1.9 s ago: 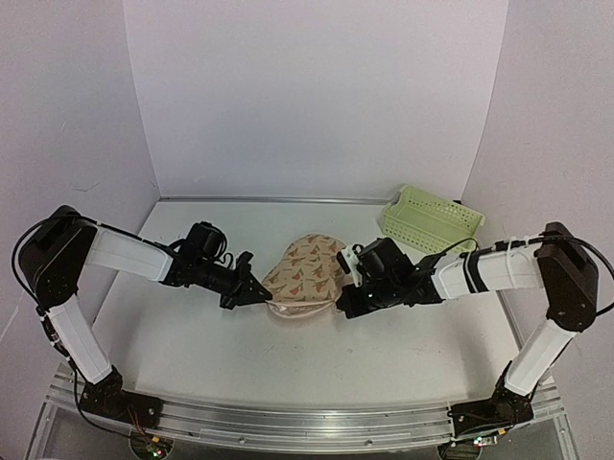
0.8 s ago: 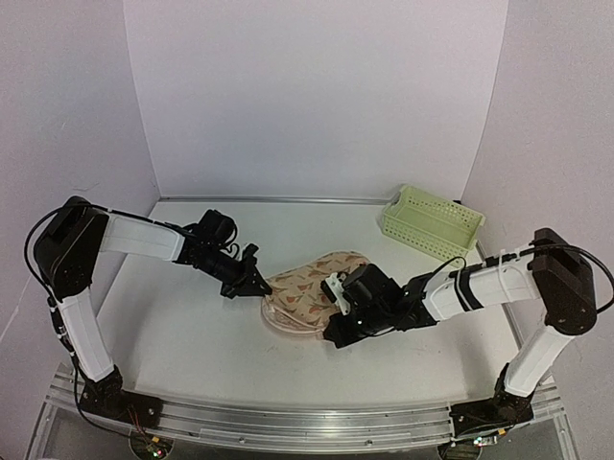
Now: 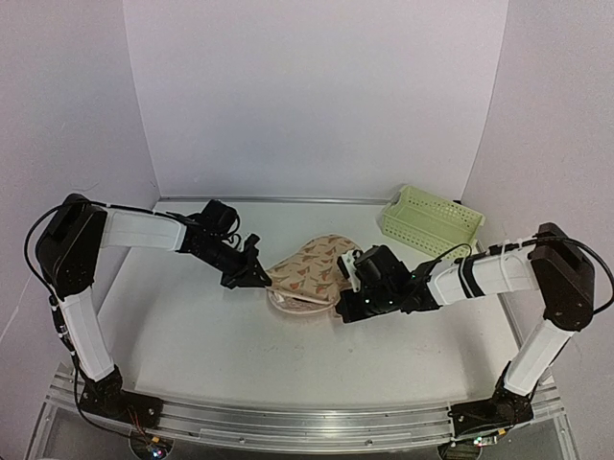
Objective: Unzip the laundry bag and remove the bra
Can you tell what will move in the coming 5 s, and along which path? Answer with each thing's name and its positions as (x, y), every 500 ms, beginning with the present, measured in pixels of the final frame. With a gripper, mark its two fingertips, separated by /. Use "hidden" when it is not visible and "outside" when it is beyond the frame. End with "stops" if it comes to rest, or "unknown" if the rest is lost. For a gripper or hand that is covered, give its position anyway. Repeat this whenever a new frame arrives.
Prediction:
robot's left gripper: (269, 284)/(269, 283) (259, 275)/(271, 267) (248, 280)/(266, 267) (252, 292)/(267, 272) (256, 298)/(269, 276) (258, 303)/(269, 286) (265, 292)/(266, 292) (266, 291)/(266, 290) (263, 294)/(263, 293) (262, 293)/(263, 293) (262, 281)/(262, 280)
robot's right gripper: (339, 308)/(339, 308) (326, 314)/(326, 314) (297, 298)/(297, 298) (289, 298)/(289, 298) (285, 300)/(285, 300) (284, 300)/(284, 300) (286, 304)/(286, 304) (306, 309)/(306, 309) (326, 312)/(326, 312) (357, 314)/(357, 314) (374, 306)/(374, 306)

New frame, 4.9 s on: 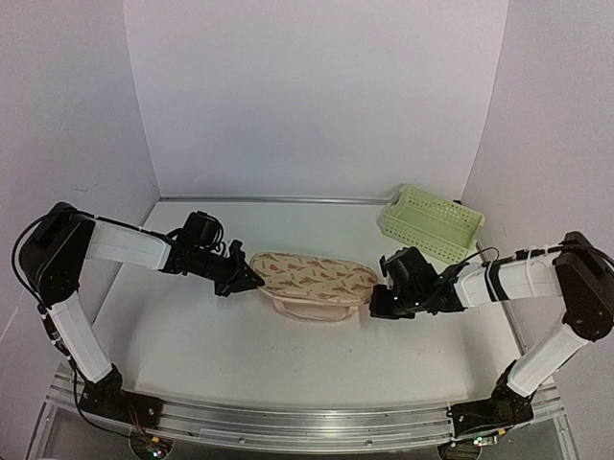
peach floral laundry bag: (313, 284) (307, 285) (297, 279) (289, 267) (287, 264) (287, 264) (288, 264) (289, 266) (291, 267) (301, 274) (303, 276)
robot's left gripper: (262, 284)/(262, 283) (262, 264)/(263, 264) (253, 254)/(260, 247) (235, 251)/(249, 239) (257, 294)/(274, 278) (274, 301)/(290, 284) (276, 304)/(290, 286) (282, 298)/(289, 289) (287, 294)/(288, 293) stops
robot's right gripper: (373, 306)/(373, 306) (360, 323)/(360, 323) (332, 326)/(332, 326) (293, 310)/(293, 310) (290, 309)/(290, 309) (292, 312)/(292, 312) (292, 312)/(292, 312) (292, 311)/(292, 311) (302, 317)/(302, 317) (336, 322)/(336, 322) (356, 310)/(356, 310)

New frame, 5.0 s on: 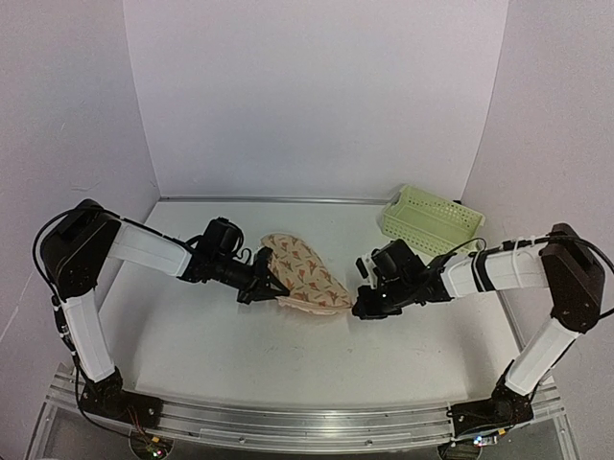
peach floral laundry bag: (303, 276) (320, 278) (328, 281) (326, 275) (323, 269) (324, 270) (323, 270) (325, 272) (328, 275) (325, 272) (315, 274)
robot's left gripper: (287, 294)/(288, 293) (298, 282)/(299, 282) (281, 273)/(292, 265) (254, 274)/(271, 261) (256, 302)/(273, 284) (270, 304)/(285, 282) (278, 300)/(290, 282) (287, 293)/(288, 292) (290, 295)/(290, 294) (291, 290)/(292, 289) (283, 299)/(283, 299)
robot's right gripper: (356, 311)/(356, 311) (353, 331)/(353, 331) (343, 332)/(344, 332) (310, 315)/(310, 315) (304, 313)/(304, 313) (305, 314)/(305, 314) (308, 318)/(308, 318) (312, 321)/(312, 321) (332, 322)/(332, 322) (346, 307)/(346, 307) (346, 311)/(358, 310)

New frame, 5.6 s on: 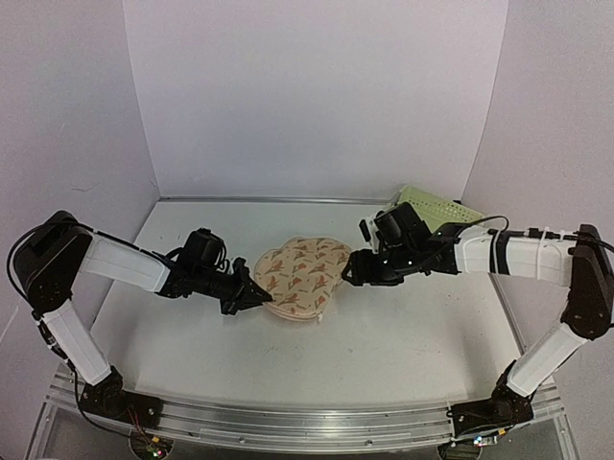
peach floral laundry bag: (302, 278) (299, 280) (299, 283) (299, 285) (299, 285) (299, 285) (299, 285) (299, 285) (288, 287) (281, 291) (282, 294)
robot's left gripper: (270, 300)/(271, 299) (263, 314)/(270, 305) (257, 316)/(269, 299) (251, 250)/(271, 237) (264, 247)/(284, 242) (269, 257)/(284, 254) (281, 259)/(288, 256) (284, 260)/(284, 260) (262, 269)/(263, 268) (251, 266)/(252, 266) (282, 236)/(283, 235)
robot's right gripper: (344, 276)/(365, 276) (325, 270)/(349, 275) (326, 274)/(349, 279) (334, 273)/(358, 278) (340, 276)/(365, 281) (340, 277)/(365, 282) (340, 277)/(365, 283) (339, 278)/(364, 283) (337, 278)/(361, 284) (331, 283)/(355, 289) (334, 275)/(359, 281)

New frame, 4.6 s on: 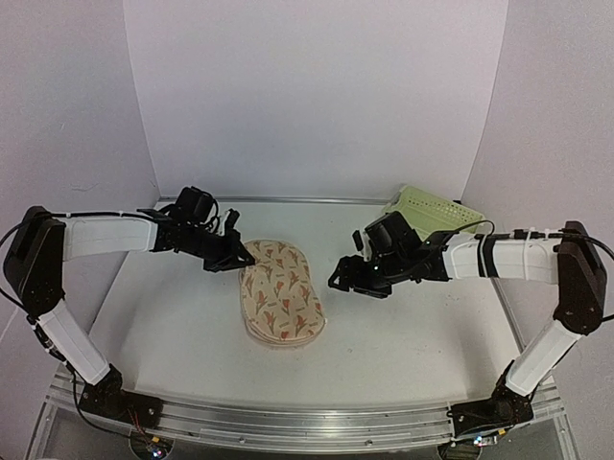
peach floral laundry bag: (280, 292) (283, 294) (290, 291) (310, 296) (315, 296) stops
robot's left gripper: (253, 263)/(254, 262) (292, 236)/(293, 236) (334, 245)/(335, 245) (350, 263)/(359, 259) (341, 239)/(361, 231) (290, 209)/(314, 203) (241, 212)/(274, 209) (223, 221)/(258, 220) (220, 222)/(254, 220) stops
robot's right gripper: (330, 283)/(355, 288) (339, 269)/(364, 276) (376, 255)/(403, 262) (392, 249)/(420, 257) (387, 253)/(416, 259) (389, 222)/(423, 225) (403, 211)/(434, 208) (406, 224)/(433, 220) (413, 231)/(437, 227) (412, 235)/(428, 233) (413, 238)/(420, 237)

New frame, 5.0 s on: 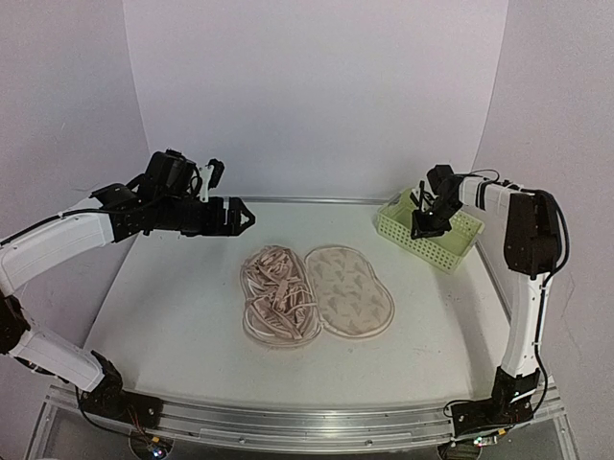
green plastic basket: (430, 230) (435, 247) (430, 253) (424, 257) stops
robot's left gripper: (218, 223)/(253, 220) (218, 223)/(253, 220) (220, 224)/(254, 220) (220, 225)/(254, 220) (220, 230)/(254, 225) (221, 236)/(256, 233) (226, 250)/(260, 246) (223, 252)/(258, 249) stops
robot's right gripper: (413, 237)/(421, 237) (408, 243)/(410, 243) (393, 246)/(395, 245) (390, 248)/(392, 248) (387, 249)/(393, 248) (381, 230)/(395, 229) (338, 233)/(355, 236) (304, 272)/(319, 277) (299, 279)/(311, 285) (299, 277)/(311, 283) (298, 271)/(311, 276)

